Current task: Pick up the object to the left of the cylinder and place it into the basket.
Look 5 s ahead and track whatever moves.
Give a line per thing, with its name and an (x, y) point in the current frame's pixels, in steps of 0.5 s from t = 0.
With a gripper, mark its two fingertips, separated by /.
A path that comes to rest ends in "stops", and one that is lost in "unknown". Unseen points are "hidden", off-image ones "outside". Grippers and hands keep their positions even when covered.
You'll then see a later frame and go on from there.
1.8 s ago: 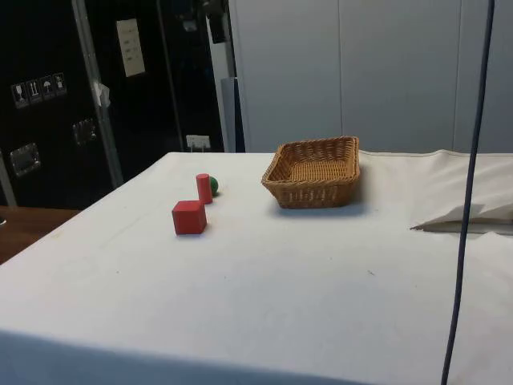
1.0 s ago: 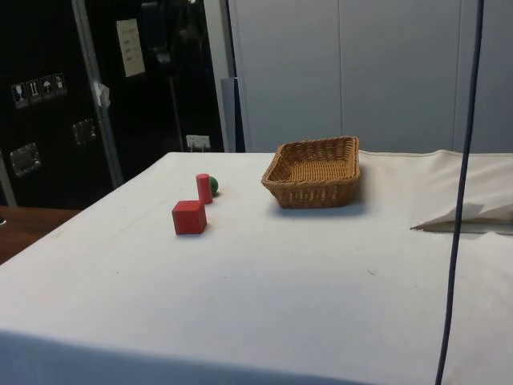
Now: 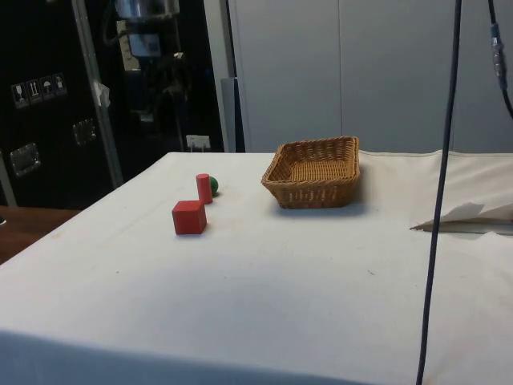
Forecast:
red cube: (189, 217) (189, 217) (189, 217) (189, 217) (189, 217) (189, 217) (189, 217) (189, 217) (190, 216) (195, 209) (201, 194)
robot gripper: (150, 134)/(180, 115) (156, 151)/(181, 132) (162, 169)/(181, 149) (168, 188)/(184, 166) (174, 202)/(188, 177) (176, 210)/(189, 186) (181, 219)/(194, 195) (180, 222)/(193, 199) (183, 223)/(193, 203) (188, 217)/(197, 199) (195, 201)/(203, 184)

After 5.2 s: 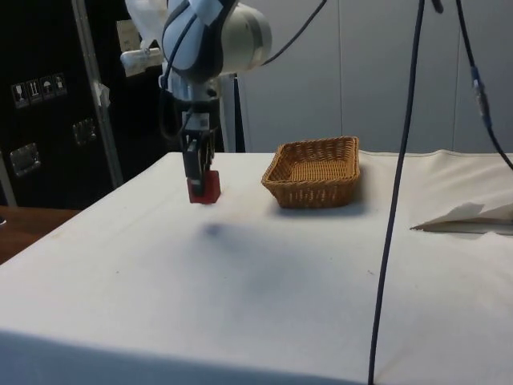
red cube: (204, 187) (217, 171) (233, 161) (240, 153) (252, 148) (273, 144) (292, 144) (306, 148) (311, 159) (313, 164) (313, 166)
robot gripper: (198, 193)/(206, 177) (212, 177)/(219, 162) (228, 166)/(235, 151) (235, 158)/(242, 144) (247, 153)/(253, 139) (268, 149)/(273, 136) (288, 148)/(293, 135) (303, 154)/(306, 140) (307, 165)/(311, 150) (303, 166)/(308, 150) (293, 160)/(300, 144)

